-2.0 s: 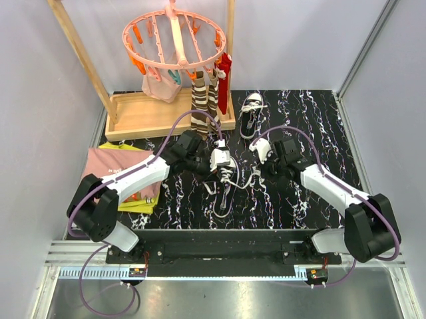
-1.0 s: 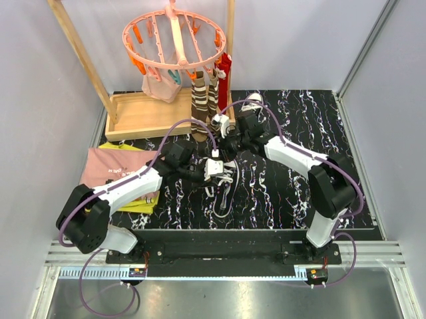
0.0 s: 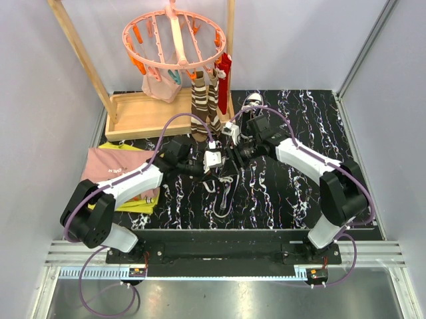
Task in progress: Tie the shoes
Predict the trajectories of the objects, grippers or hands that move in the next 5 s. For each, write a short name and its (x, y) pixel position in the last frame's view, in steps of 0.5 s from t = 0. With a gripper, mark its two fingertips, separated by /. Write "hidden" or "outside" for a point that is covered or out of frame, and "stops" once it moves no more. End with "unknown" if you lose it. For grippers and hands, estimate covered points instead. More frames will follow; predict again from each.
left gripper: (211, 177)/(208, 180) (212, 177)/(209, 179) (212, 176)/(210, 179) (188, 170)/(180, 173) (195, 172)/(190, 176) (189, 182)/(186, 184) (190, 191)/(187, 192) (224, 190)/(221, 192) (236, 190)/(233, 192) (235, 188)/(231, 190) (216, 175)/(207, 178)

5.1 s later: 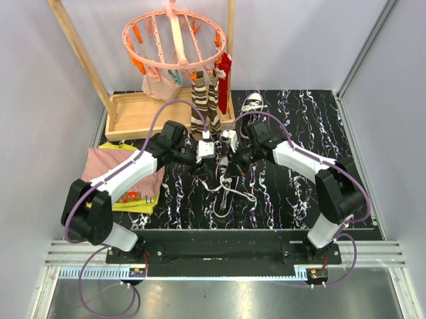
left gripper: (210, 171)/(200, 175) (218, 181)/(211, 184) (220, 174)/(216, 177) stops
right gripper: (225, 175)/(228, 177) (225, 175)/(228, 177) (225, 175)/(228, 177) (228, 179)/(244, 184) (226, 182)/(240, 185) (226, 187)/(238, 190) (227, 188)/(239, 191) (228, 184)/(237, 187) stops

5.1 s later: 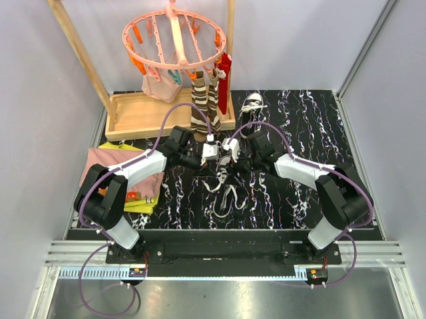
right gripper: (227, 182)/(237, 185) (227, 179)/(234, 181) (227, 177)/(232, 180) (228, 176)/(232, 179) (229, 177)/(232, 179) (229, 177)/(233, 179) (230, 176)/(233, 178) (232, 174)/(235, 176) (234, 175)/(237, 177) (236, 178)/(238, 179) (232, 180)/(238, 181)

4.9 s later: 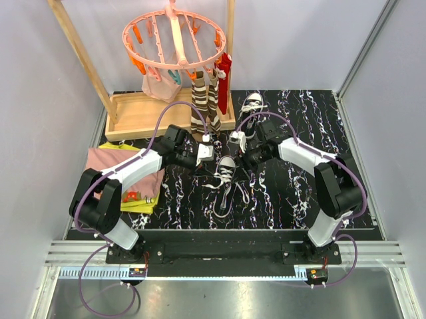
left gripper: (214, 174)/(212, 176) (214, 174)/(212, 176) (214, 174)/(212, 176) (214, 174)/(212, 176) (210, 176)/(207, 179) (203, 180)/(199, 183) (215, 175)/(211, 178) (225, 171)/(222, 173) (225, 172)/(222, 174) (226, 175)/(223, 177) (226, 176)/(223, 178)
right gripper: (232, 180)/(236, 181) (230, 177)/(244, 177) (228, 181)/(240, 179) (230, 178)/(233, 179) (229, 177)/(232, 179) (228, 176)/(231, 179) (229, 176)/(232, 179) stops

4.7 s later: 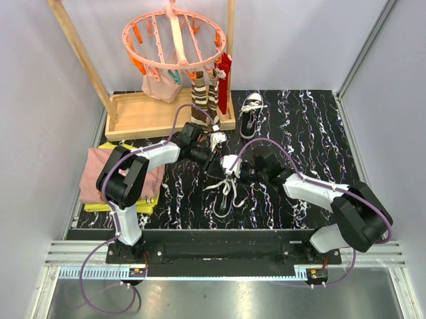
right gripper: (231, 177)/(234, 180) (232, 178)/(234, 181) (232, 178)/(234, 181) (232, 178)/(234, 181) (231, 177)/(234, 180) (231, 178)/(234, 180) (231, 179)/(235, 182) (231, 182)/(237, 186) (230, 179)/(240, 184) (229, 168)/(240, 173) (228, 176)/(235, 178)

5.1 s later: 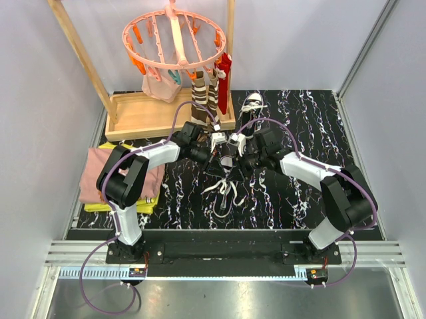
left gripper: (226, 175)/(224, 177) (228, 176)/(226, 178) (231, 179)/(229, 181) (231, 178)/(229, 180) (231, 178)/(229, 180) (218, 174)/(203, 178) (224, 188)/(213, 193) (229, 187)/(219, 193) (226, 187)/(216, 192) (220, 188)/(214, 194) (232, 181)/(226, 187)

